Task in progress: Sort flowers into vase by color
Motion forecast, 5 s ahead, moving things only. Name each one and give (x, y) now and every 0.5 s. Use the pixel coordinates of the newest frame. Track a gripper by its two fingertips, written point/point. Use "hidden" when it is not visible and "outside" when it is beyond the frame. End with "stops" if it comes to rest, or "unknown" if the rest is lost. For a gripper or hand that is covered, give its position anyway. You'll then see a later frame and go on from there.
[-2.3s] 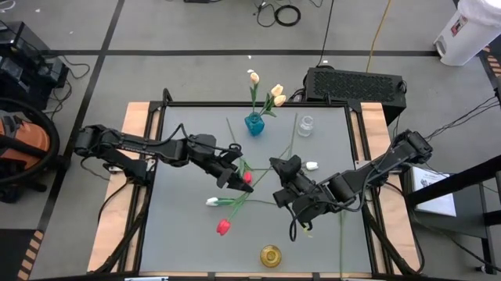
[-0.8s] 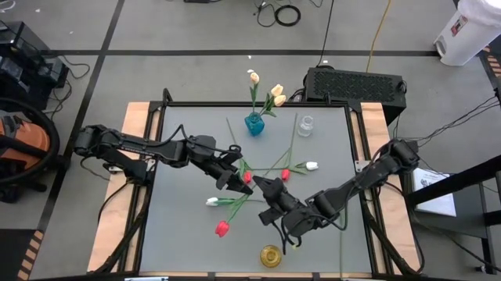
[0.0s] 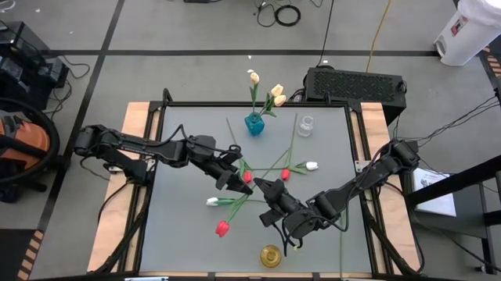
red tulip: (247, 197) (246, 197) (244, 197) (256, 200) (270, 199) (317, 153) (357, 110) (363, 107) (357, 114) (347, 116) (335, 110)
robot's left gripper: (252, 192)/(252, 192) (252, 192)/(252, 192) (252, 191)/(252, 193) (253, 184)/(253, 185) (249, 173)/(247, 175) (228, 154)/(225, 160) (219, 139)/(219, 146) stops
robot's right gripper: (255, 179)/(255, 178) (256, 178)/(256, 178) (256, 178)/(256, 178) (263, 182)/(263, 182) (284, 180)/(284, 180) (324, 142)/(324, 142) (357, 110)/(357, 110) (356, 114)/(356, 114) (347, 125)/(347, 125) (340, 126)/(340, 126) (330, 124)/(330, 124)

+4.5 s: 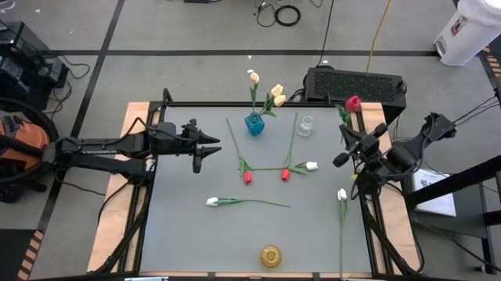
red tulip: (347, 116) (335, 110) (313, 95) (314, 77) (314, 62) (311, 66) (326, 82) (332, 91) (328, 89) (321, 88) (317, 89)
robot's right gripper: (340, 126)/(340, 126) (330, 124)/(330, 124) (311, 109)/(311, 109) (320, 80)/(320, 80) (310, 74)/(310, 74) (306, 77)/(306, 77) (319, 96)/(319, 96) (322, 101)/(322, 101) (320, 97)/(320, 97) (313, 96)/(313, 96) (311, 97)/(311, 97)

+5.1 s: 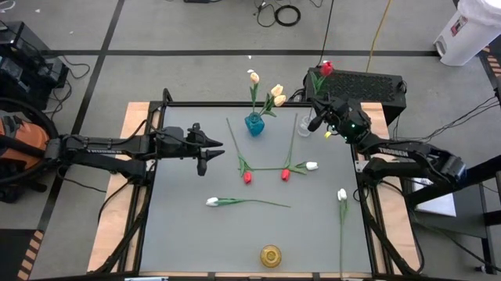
red tulip: (316, 90) (314, 90) (311, 93) (310, 94) stops
robot's left gripper: (223, 145)/(224, 152) (223, 145)/(224, 152) (223, 145)/(224, 152) (223, 145)/(224, 152) (223, 145)/(224, 152) (223, 145)/(224, 152) (223, 145)/(224, 152) (223, 152)/(224, 159) (223, 160)/(224, 168) stops
robot's right gripper: (310, 98)/(310, 98) (309, 99)/(309, 99) (307, 105)/(307, 105) (306, 107)/(306, 107) (306, 107)/(306, 106) (305, 108)/(308, 105) (305, 108)/(309, 105) (316, 111)/(320, 107) (319, 128)/(322, 122) (319, 131)/(320, 123) (301, 144)/(299, 136)

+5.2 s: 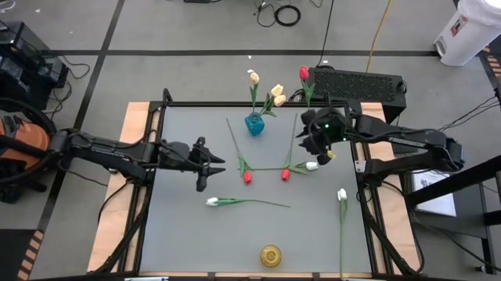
red tulip: (290, 155) (290, 155) (290, 155) (290, 155) (290, 155) (290, 155) (291, 154) (291, 152) (283, 152) (291, 138) (313, 113)
robot's right gripper: (298, 145)/(295, 138) (293, 152)/(288, 147) (290, 160)/(285, 156) (290, 163)/(285, 159) (290, 164)/(285, 161) (290, 166)/(285, 163) (289, 165)/(287, 164) (289, 162)/(289, 162) (277, 164)/(277, 164) (273, 154)/(273, 154) (308, 113)/(308, 113)

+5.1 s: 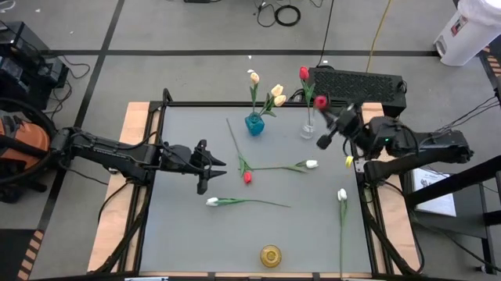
red tulip: (317, 108) (332, 91) (325, 93) (319, 96) (335, 96) (336, 102) (335, 106) (332, 107) (327, 109) (322, 111) (318, 112)
robot's right gripper: (317, 104)/(317, 104) (336, 85)/(336, 85) (326, 89)/(326, 89) (320, 92)/(320, 92) (339, 90)/(339, 90) (343, 101)/(343, 101) (340, 102)/(340, 102) (335, 103)/(335, 103) (329, 105)/(329, 105) (324, 106)/(324, 106) (318, 108)/(318, 108)

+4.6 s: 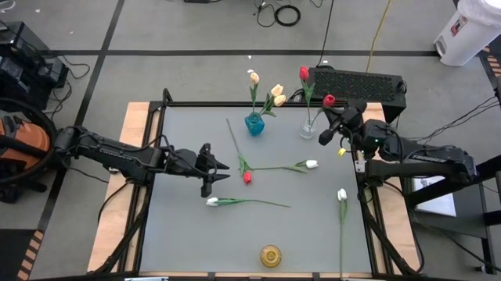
red tulip: (321, 111) (317, 112) (316, 114) (318, 117) (323, 119) (322, 118) (319, 117) (315, 118) (312, 125) stops
robot's right gripper: (322, 106)/(322, 106) (317, 109)/(317, 109) (318, 108)/(323, 105) (318, 113)/(326, 106) (326, 118)/(334, 110) (322, 120)/(329, 112) (319, 111)/(328, 104) (314, 111)/(327, 102) (308, 122)/(320, 109) (307, 131)/(319, 118) (311, 140)/(322, 126)

